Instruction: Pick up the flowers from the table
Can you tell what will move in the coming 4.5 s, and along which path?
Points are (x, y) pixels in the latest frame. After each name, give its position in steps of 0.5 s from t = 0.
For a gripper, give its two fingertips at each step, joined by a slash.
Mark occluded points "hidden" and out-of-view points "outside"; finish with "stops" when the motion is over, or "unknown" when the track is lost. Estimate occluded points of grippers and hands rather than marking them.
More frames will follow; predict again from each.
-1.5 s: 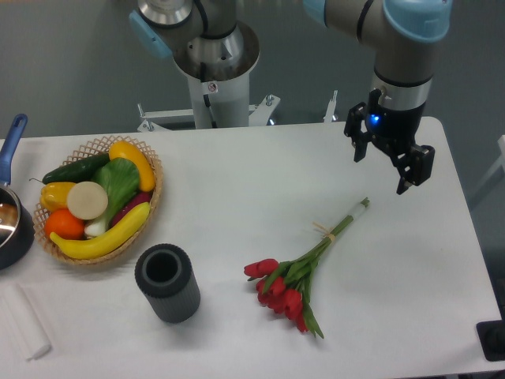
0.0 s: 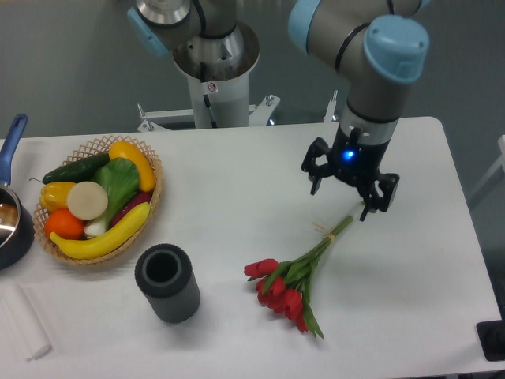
red tulip bouquet: (301, 272) (301, 272) (301, 272) (301, 272) (301, 272) (301, 272) (301, 272) (304, 273) (311, 271) (304, 264)
gripper: (365, 214)/(319, 191) (342, 243)/(299, 220) (337, 261)/(299, 236) (332, 273)/(297, 247) (324, 272)/(290, 246) (317, 283)/(284, 257) (312, 279)/(290, 262) (308, 276)/(298, 269) (315, 278)/(306, 272) (323, 265)/(311, 258)

